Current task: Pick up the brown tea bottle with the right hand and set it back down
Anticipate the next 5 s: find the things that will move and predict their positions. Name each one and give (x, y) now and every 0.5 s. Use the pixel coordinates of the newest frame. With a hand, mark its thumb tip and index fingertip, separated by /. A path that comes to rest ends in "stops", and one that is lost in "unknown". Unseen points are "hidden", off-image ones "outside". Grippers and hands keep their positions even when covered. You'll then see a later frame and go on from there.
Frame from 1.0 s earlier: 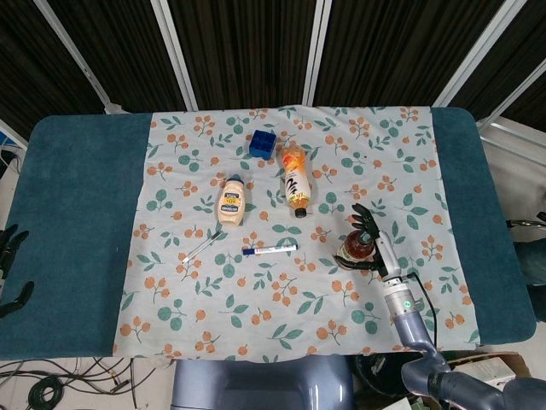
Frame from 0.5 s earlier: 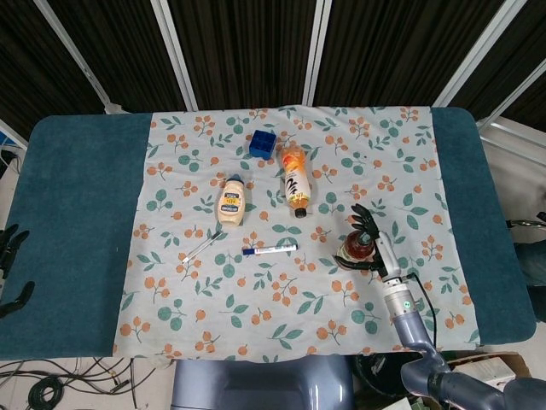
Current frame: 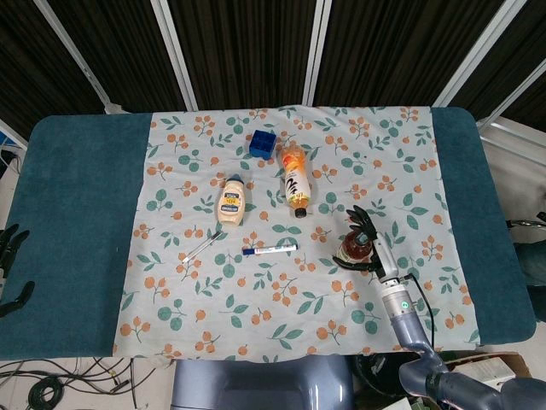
brown tea bottle: (355, 249) (354, 249) (355, 241) (363, 228) (377, 221) (334, 221) (378, 185) (371, 202) (394, 205) (365, 209) (394, 199)
right robot hand: (333, 257)/(347, 210) (335, 252)/(339, 228) (336, 245)/(337, 230) (346, 239)/(346, 217) (360, 239)/(351, 209) (313, 235)/(313, 206) (375, 179)/(352, 167) (354, 204)/(348, 193) (373, 221)/(367, 192) (344, 218)/(346, 192) (392, 194)/(368, 184)

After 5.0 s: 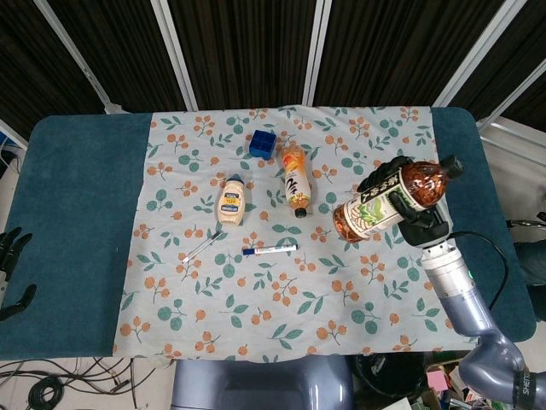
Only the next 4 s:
brown tea bottle: (394, 199) (383, 216) (365, 225) (353, 231) (343, 237) (343, 240) stops
right robot hand: (392, 194)/(368, 184) (368, 214)/(361, 204) (345, 229)/(344, 213) (332, 235)/(335, 219) (323, 239)/(326, 225) (322, 246)/(331, 206) (341, 245)/(356, 192) (395, 260)/(409, 200) (444, 302)/(450, 245)

